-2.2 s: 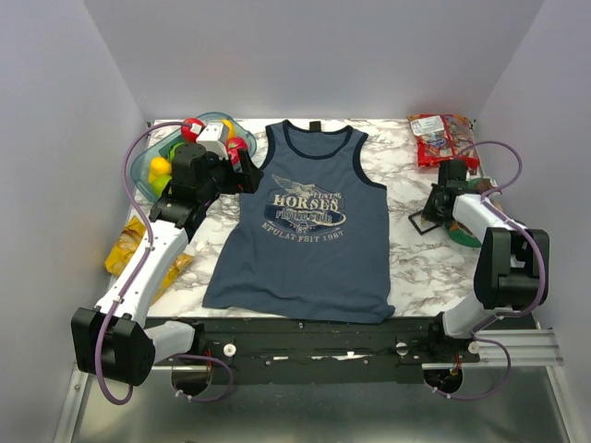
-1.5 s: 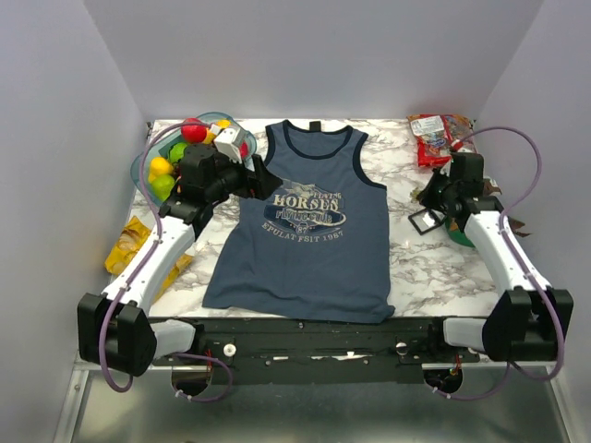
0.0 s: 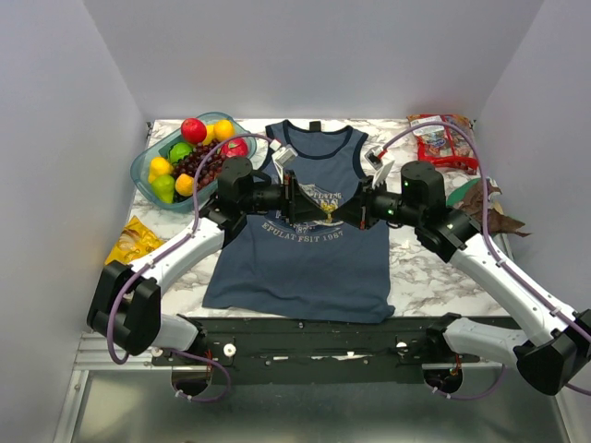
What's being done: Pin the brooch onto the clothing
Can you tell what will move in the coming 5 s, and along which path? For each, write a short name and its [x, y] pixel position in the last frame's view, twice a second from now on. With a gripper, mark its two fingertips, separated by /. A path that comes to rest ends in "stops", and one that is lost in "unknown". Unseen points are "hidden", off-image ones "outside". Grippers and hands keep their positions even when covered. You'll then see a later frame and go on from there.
robot's left gripper: [327, 212]/[328, 215] [329, 215]/[329, 215] [320, 213]/[320, 213] [312, 213]/[312, 213] [311, 216]/[311, 216] [308, 220]/[308, 220] [309, 221]/[321, 231] [308, 218]/[327, 235] [291, 183]/[311, 199] [313, 198]/[320, 210] [322, 207]/[324, 213]
robot's right gripper: [333, 213]/[333, 213] [334, 210]/[334, 210] [326, 207]/[339, 208] [315, 202]/[327, 209] [304, 200]/[315, 208] [300, 207]/[305, 211] [302, 209]/[303, 209] [305, 214]/[305, 214] [317, 202]/[317, 202] [317, 192]/[317, 192] [315, 187]/[315, 187]

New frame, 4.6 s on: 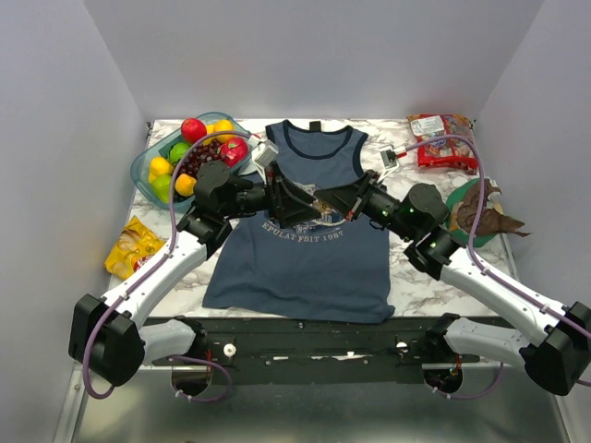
gold brooch: [322, 207] [322, 206] [320, 205] [321, 203] [311, 199] hidden hidden hidden hidden [328, 178] [323, 175]
robot's left gripper: [317, 200]/[322, 213] [323, 209]/[323, 211] [323, 212]/[323, 212] [322, 214]/[322, 214] [306, 196]/[306, 196] [277, 206]/[277, 206] [279, 207]/[279, 207] [287, 209]/[287, 209] [306, 196]/[306, 196] [324, 186]/[324, 186] [320, 177]/[320, 177]
robot's right gripper: [316, 191]/[316, 191] [315, 186]/[315, 186] [317, 190]/[319, 190] [328, 202]/[340, 196] [342, 203]/[364, 203] [352, 214]/[378, 217] [363, 215]/[390, 220] [375, 215]/[403, 221] [371, 213]/[396, 218] [353, 188]/[370, 191] [337, 179]/[351, 182]

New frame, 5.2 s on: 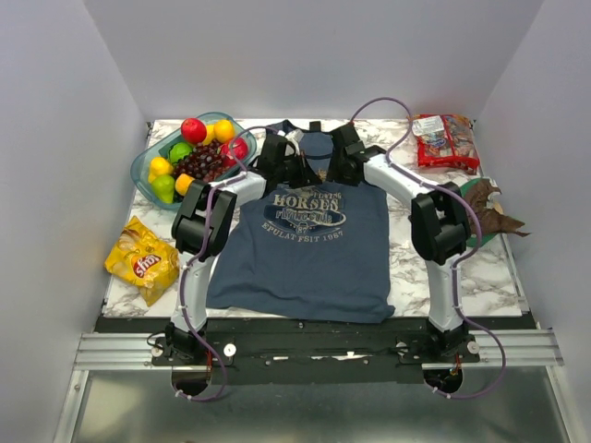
gold brooch: [321, 174] [320, 180] [323, 183] [325, 185] [326, 186] [327, 186] [330, 187] [333, 188] stops
robot's left gripper: [320, 181]/[320, 181] [318, 185]/[318, 185] [321, 189]/[321, 189] [322, 191]/[322, 191] [324, 191]/[324, 191] [327, 192]/[327, 192] [329, 194]/[329, 194] stops
robot's right gripper: [332, 180]/[345, 183] [335, 188]/[342, 190] [338, 191]/[338, 191] [338, 191]/[338, 191] [337, 191]/[337, 191] [335, 191]/[335, 191] [330, 185]/[339, 187] [349, 178]/[363, 183] [345, 183]/[355, 187] [346, 181]/[350, 183] [348, 183]/[348, 183]

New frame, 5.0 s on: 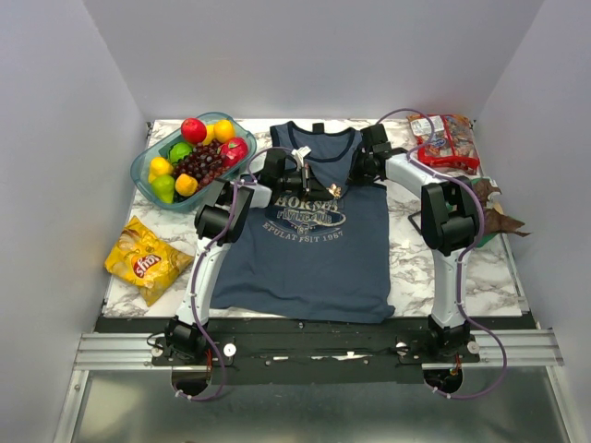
robot's right gripper: [348, 183]/[348, 183] [346, 184]/[346, 184] [346, 185]/[346, 185] [343, 186]/[343, 186] [349, 167]/[361, 173] [363, 187]/[374, 193] [359, 186]/[371, 190] [356, 189]/[367, 193] [354, 186]/[365, 188] [359, 187]/[367, 189] [360, 185]/[368, 187]

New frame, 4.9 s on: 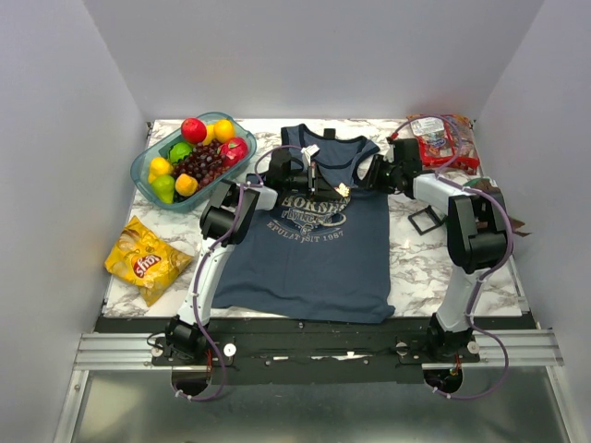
robot's right gripper: [360, 185]/[369, 187] [360, 185]/[368, 187] [359, 187]/[368, 189] [359, 187]/[367, 189] [357, 189]/[365, 190] [350, 187]/[357, 188] [347, 188]/[355, 189] [343, 192]/[350, 193] stops

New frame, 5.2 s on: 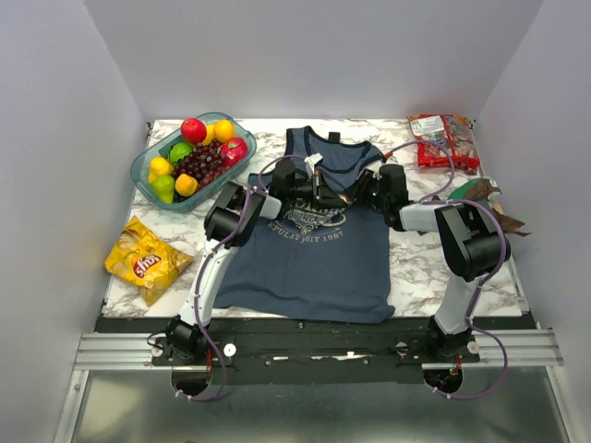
gold brooch: [344, 198] [345, 197] [346, 197] [347, 196] [347, 195] [347, 195] [348, 194] [348, 193] [348, 191] [348, 188] [348, 186]
robot's left gripper: [346, 203]/[346, 203] [347, 202]/[347, 202] [348, 201]/[348, 201] [348, 202]/[348, 202] [348, 199]/[348, 199] [349, 199]/[349, 199] [350, 199]/[350, 199] [351, 198]/[351, 198] [351, 195]/[351, 195] stops
robot's right gripper: [345, 191]/[352, 194] [347, 190]/[353, 193] [348, 189]/[353, 191] [347, 189]/[355, 192] [348, 189]/[355, 192] [349, 187]/[357, 190] [349, 186]/[356, 189] [350, 185]/[356, 188] [351, 182]/[356, 185] [351, 180]/[356, 183] [351, 178]/[357, 180]

